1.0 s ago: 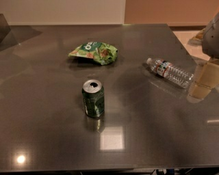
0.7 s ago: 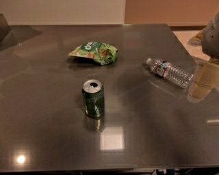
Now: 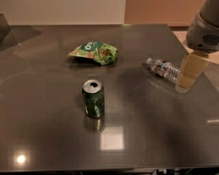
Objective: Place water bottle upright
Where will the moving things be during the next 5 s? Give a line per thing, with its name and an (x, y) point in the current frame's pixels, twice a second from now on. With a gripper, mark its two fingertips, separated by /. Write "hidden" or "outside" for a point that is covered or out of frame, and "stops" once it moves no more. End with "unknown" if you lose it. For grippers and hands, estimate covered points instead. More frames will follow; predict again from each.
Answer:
clear plastic water bottle: (171, 73) (171, 73) (171, 73) (171, 73) (171, 73) (171, 73) (171, 72) (169, 70) (165, 64) (159, 57) (157, 53)
robot gripper: (180, 91)/(184, 44) (172, 83)/(180, 45) (167, 79)/(177, 47) (165, 77)/(175, 49) (162, 75)/(174, 52) (156, 75)/(168, 57) (155, 74)/(164, 61) (154, 70)/(160, 62) (149, 64)/(156, 56) (144, 56)/(150, 47) (143, 52)/(148, 41)

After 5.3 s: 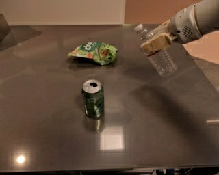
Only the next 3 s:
clear plastic water bottle: (156, 51) (157, 55) (159, 59) (158, 61) (157, 62) (156, 65) (155, 66)
robot gripper: (142, 50)/(147, 37) (146, 53)/(151, 41) (149, 56)/(156, 44) (150, 58)/(158, 47) (151, 60)/(159, 49) (150, 63)/(159, 52) (149, 64)/(158, 53)

